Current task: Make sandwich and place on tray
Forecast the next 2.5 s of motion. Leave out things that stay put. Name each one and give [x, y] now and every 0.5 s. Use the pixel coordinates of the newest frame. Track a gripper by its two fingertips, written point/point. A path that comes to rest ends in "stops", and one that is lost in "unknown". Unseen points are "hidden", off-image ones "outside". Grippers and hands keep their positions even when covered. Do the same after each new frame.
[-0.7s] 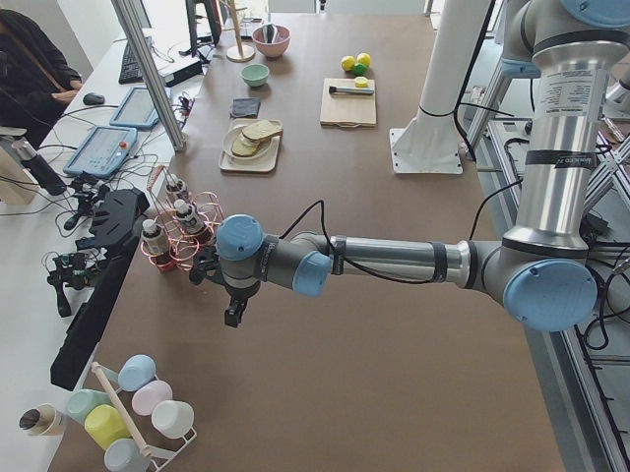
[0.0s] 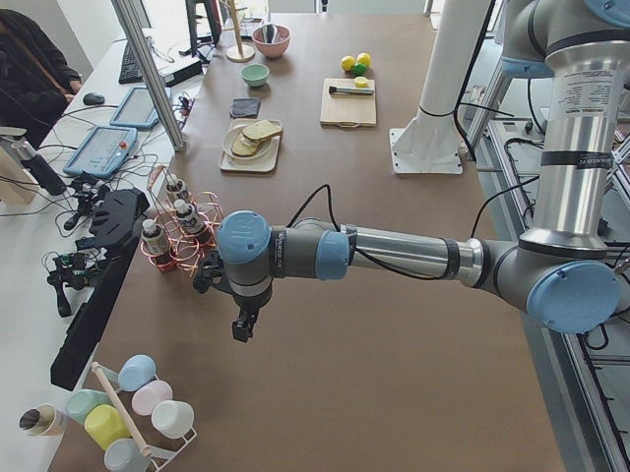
robot's right gripper: [324, 14]/[323, 6] [323, 16]/[324, 7] [316, 16]/[317, 8] [311, 15]/[312, 7] stops

